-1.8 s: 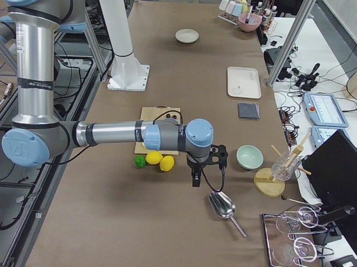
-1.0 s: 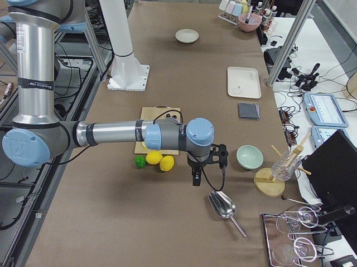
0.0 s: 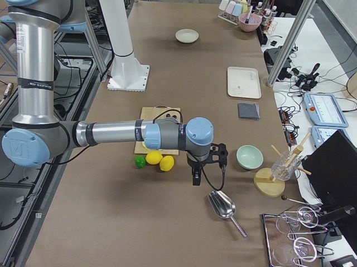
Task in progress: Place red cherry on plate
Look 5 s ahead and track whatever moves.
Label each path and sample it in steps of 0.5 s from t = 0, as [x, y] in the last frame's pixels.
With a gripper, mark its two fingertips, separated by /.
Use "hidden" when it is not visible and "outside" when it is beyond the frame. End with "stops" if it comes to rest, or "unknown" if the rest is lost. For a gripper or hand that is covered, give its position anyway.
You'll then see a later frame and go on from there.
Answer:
robot's left gripper: outside outside outside outside outside outside outside [201, 8]/[200, 11] [195, 22]/[194, 24] [191, 30]/[189, 33] [187, 31]/[186, 32]
robot's right gripper: [196, 162]/[196, 181] [196, 161]/[196, 181] [195, 162]/[195, 181] [195, 162]/[195, 182] [195, 161]/[195, 181] [196, 160]/[197, 180] [197, 157]/[198, 177] stops

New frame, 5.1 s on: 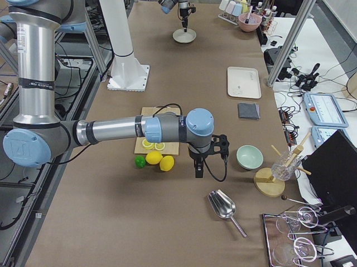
round cream plate: [184, 36] [192, 37] [199, 39] [199, 54] hidden hidden hidden [187, 77] stops
robot's left gripper: [186, 30]/[186, 31] [189, 28]/[189, 28] [199, 32]/[199, 32] [201, 49]/[201, 49] [188, 65]/[188, 66] [184, 69]/[184, 69] [189, 66]/[190, 67] [196, 58]/[198, 60] [200, 56]/[199, 59] stops
robot's right gripper: [198, 155]/[199, 174] [198, 154]/[199, 174] [198, 152]/[200, 171] [198, 148]/[200, 167] [198, 141]/[200, 159] [199, 111]/[199, 127] [198, 99]/[199, 114] [189, 94]/[188, 107] [179, 102]/[177, 114] [175, 108]/[173, 119] [175, 112]/[173, 121]

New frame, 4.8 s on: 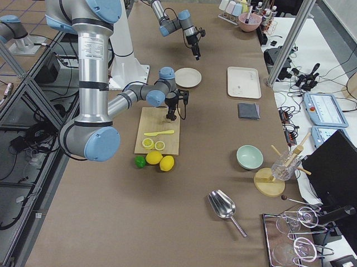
pair of dark red cherries: [171, 117] [171, 117] [174, 111] [176, 104] [181, 90] [186, 76] [186, 77] [185, 79] stops
robot's left gripper: [200, 56]/[198, 60] [200, 57]/[198, 60] [200, 57]/[198, 60] [200, 56]/[199, 60] [205, 54]/[204, 58] [212, 46]/[212, 50] [216, 38]/[215, 42] [217, 32]/[216, 36] [219, 18]/[217, 23] outside/[215, 5] outside
robot's right gripper: [175, 111]/[173, 120] [175, 113]/[174, 121] [175, 115]/[175, 119] [181, 103]/[180, 106] [187, 84]/[186, 87] [190, 73]/[190, 77] [188, 76]/[188, 79] [189, 71]/[188, 79] [198, 64]/[196, 74] [212, 77]/[212, 89] [208, 116]/[210, 131]

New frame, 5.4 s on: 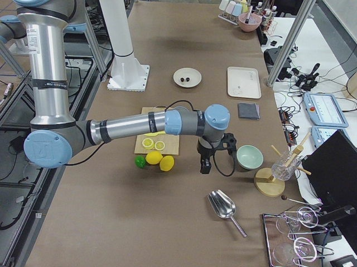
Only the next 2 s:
robot's right gripper: [201, 152]/[203, 170] [190, 173]/[191, 193] [190, 173]/[190, 194] [191, 172]/[192, 192] [191, 171]/[192, 191]

